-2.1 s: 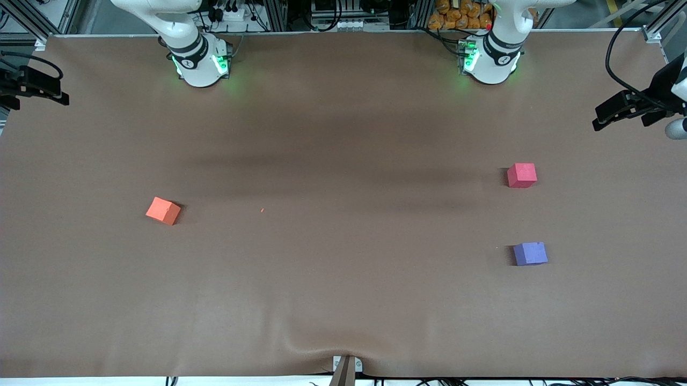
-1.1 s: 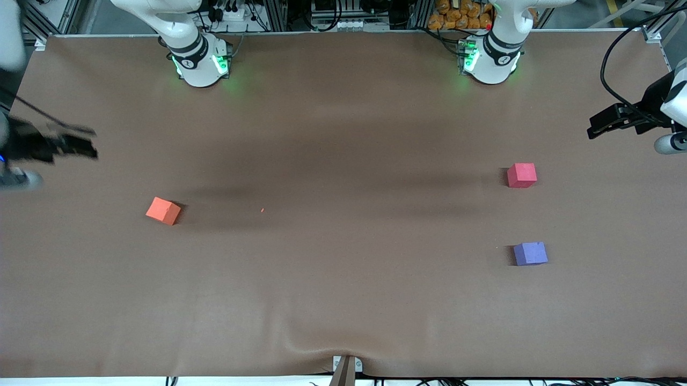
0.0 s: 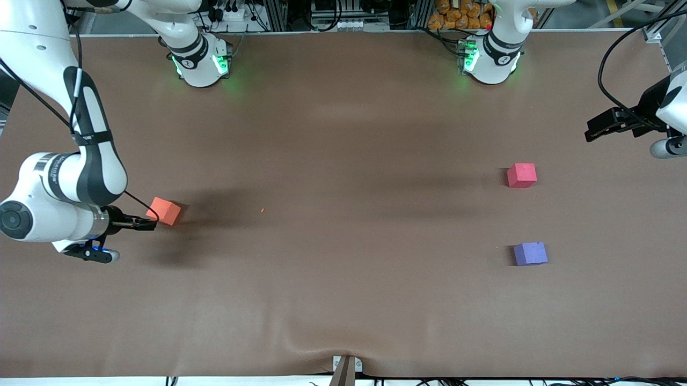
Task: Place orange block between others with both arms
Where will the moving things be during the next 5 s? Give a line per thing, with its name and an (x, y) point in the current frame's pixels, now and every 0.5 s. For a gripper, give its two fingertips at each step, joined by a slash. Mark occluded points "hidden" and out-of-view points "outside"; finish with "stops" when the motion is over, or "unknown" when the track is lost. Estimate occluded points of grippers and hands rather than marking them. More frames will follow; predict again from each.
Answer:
orange block: (163, 211) (163, 211) (164, 212) (164, 214) (178, 219) (234, 219) (311, 200) (350, 190) (368, 190) stops
robot's left gripper: (588, 138)/(632, 133) (588, 138)/(632, 133) (588, 139)/(631, 134) (588, 139)/(631, 134) (588, 139)/(631, 135) (589, 139)/(632, 134) (589, 138)/(633, 134) (589, 138)/(633, 133) (588, 140)/(631, 135) (577, 152)/(619, 147) (553, 161)/(594, 155)
robot's right gripper: (125, 217)/(153, 223) (137, 213)/(164, 220) (144, 213)/(170, 220) (152, 210)/(170, 215) (152, 222)/(166, 226) (237, 221)/(252, 221) (303, 202)/(318, 200) (345, 186)/(360, 186) (360, 186)/(375, 186) (355, 190)/(381, 189) (292, 193)/(322, 191)

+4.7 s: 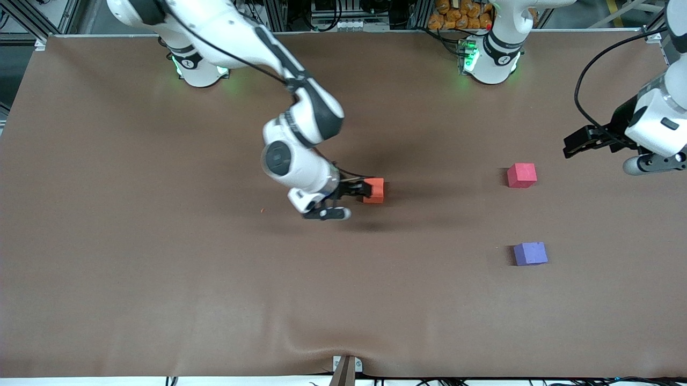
robot's left gripper: (567, 155)/(609, 149) (533, 166)/(573, 158) (477, 175)/(514, 167) (419, 174)/(454, 170) (379, 178)/(412, 177) (363, 184)/(394, 184) (361, 184)/(390, 186) (358, 185)/(387, 187) (359, 188)/(387, 189) (365, 190)/(381, 190) (375, 202)/(391, 201)
robot's right gripper: (342, 196)/(369, 194) (241, 178)/(275, 175) (110, 150)/(151, 147) (29, 136)/(72, 133) (33, 134)/(77, 131) (28, 135)/(73, 130) (30, 136)/(75, 130) (31, 136)/(76, 130) (32, 137)/(77, 131) (36, 138)/(80, 132) (37, 140)/(82, 134)

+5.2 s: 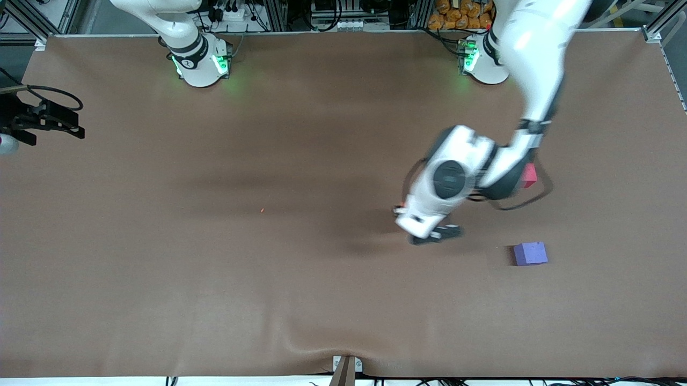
robot's left gripper: (408, 215)/(424, 212) (490, 223)/(506, 220) (528, 220)/(545, 220) (519, 217)/(535, 217) (528, 213)/(543, 213) (526, 214)/(541, 215) (522, 215)/(537, 216) (521, 215)/(536, 216) (520, 220)/(547, 221) (566, 232)/(606, 232) (596, 179)/(642, 177)
robot's right gripper: (37, 140)/(82, 134) (38, 141)/(83, 134) (39, 141)/(83, 134) (39, 141)/(83, 134) (40, 142)/(84, 135) (40, 142)/(84, 135) (41, 142)/(85, 136) (41, 142)/(85, 136) (41, 146)/(85, 139) (46, 150)/(89, 143) (48, 151)/(91, 144)

